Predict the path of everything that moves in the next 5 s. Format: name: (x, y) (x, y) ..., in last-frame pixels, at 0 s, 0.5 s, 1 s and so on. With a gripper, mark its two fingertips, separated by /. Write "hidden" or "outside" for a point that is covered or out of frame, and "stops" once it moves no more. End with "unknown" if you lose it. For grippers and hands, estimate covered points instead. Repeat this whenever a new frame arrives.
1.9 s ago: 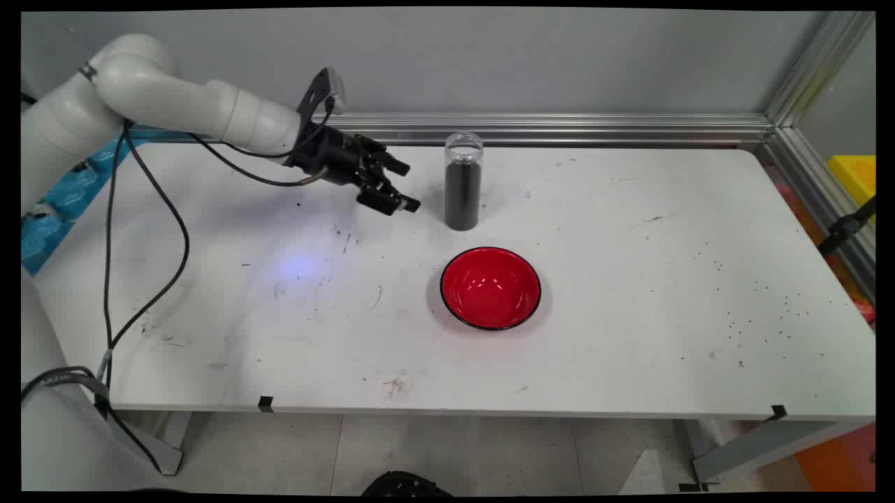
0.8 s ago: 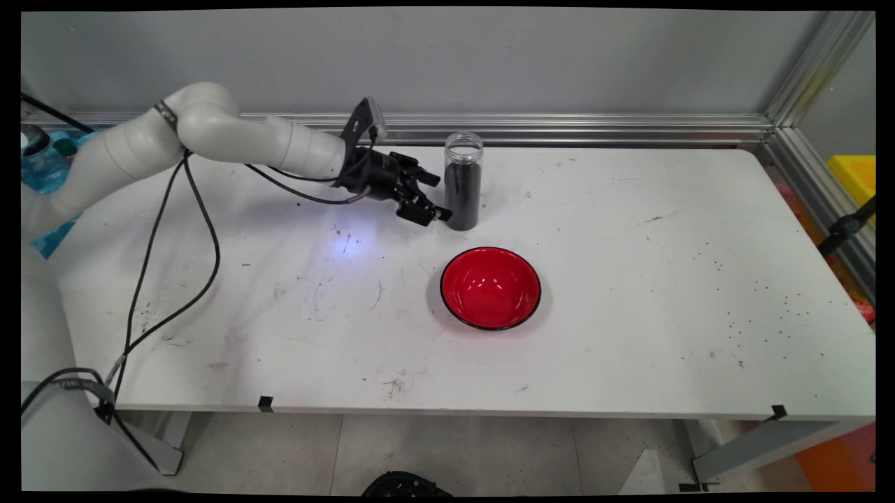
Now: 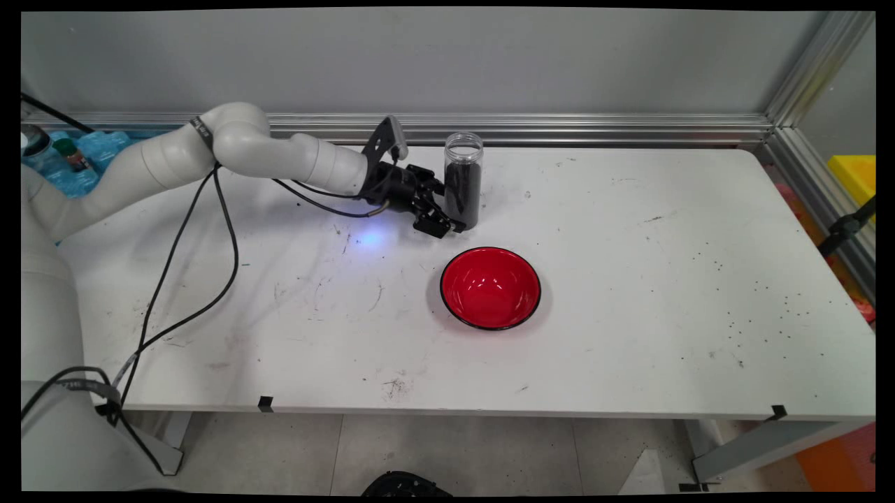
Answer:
clear bottle of dark grains: (463, 182) (463, 182) (463, 182) (463, 177) (459, 154) (458, 136) (459, 135) (461, 149) (465, 169) (471, 184) (480, 191)
black robot gripper: (463, 226)/(452, 191) (468, 226)/(458, 193) (471, 226)/(461, 195) (474, 222)/(464, 192) (470, 201)/(462, 171) (466, 185)/(460, 152) (465, 182)/(461, 145) (467, 185)/(465, 147) (472, 188)/(473, 149) (478, 187)/(483, 151) (486, 180)/(497, 150)

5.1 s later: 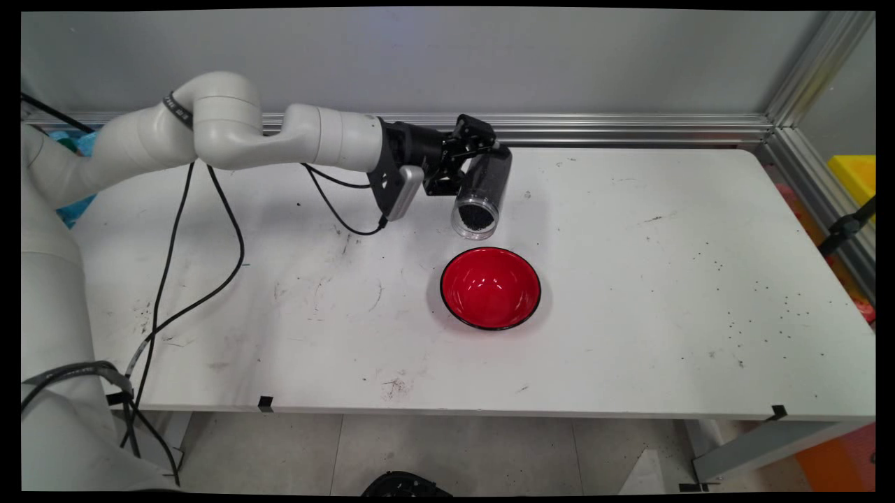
clear bottle of dark grains: (482, 193) (492, 191) (502, 187) (505, 194) (506, 202) (505, 206) (501, 211) stops
black robot gripper: (488, 177)/(501, 149) (500, 166)/(511, 143) (513, 158)/(523, 137) (518, 163)/(530, 145) (520, 170)/(533, 155) (520, 174)/(532, 160) (517, 177)/(530, 165) (516, 176)/(529, 164) (516, 175)/(528, 161) (513, 176)/(524, 158) (505, 178)/(516, 155)

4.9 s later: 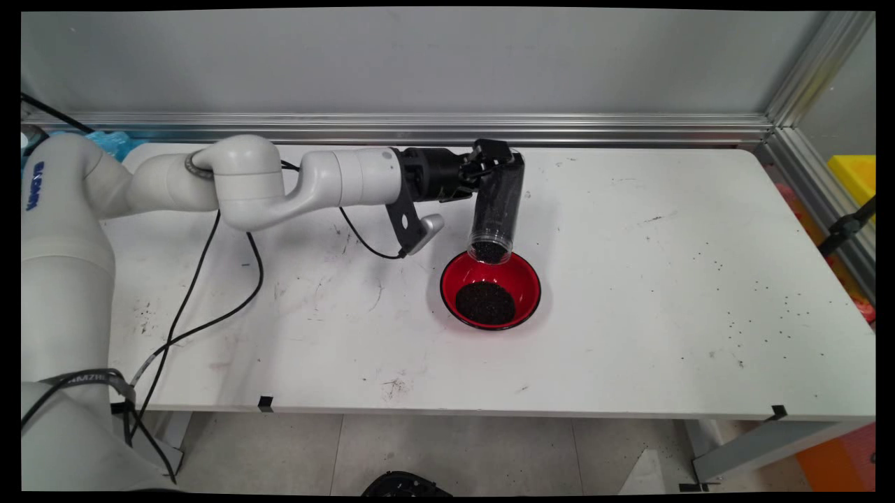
clear bottle of dark grains: (498, 208) (491, 199) (482, 187) (471, 168) (454, 158) (445, 156) (450, 156) (462, 162) (470, 168) (474, 177) (475, 182)
black robot gripper: (508, 177)/(519, 156) (498, 179)/(508, 152) (485, 180)/(495, 147) (473, 181)/(475, 144) (453, 197)/(452, 159) (447, 204)/(444, 169) (456, 205)/(449, 172) (468, 210)/(460, 178) (477, 215)/(469, 185) (481, 221)/(473, 192) (483, 226)/(474, 196)

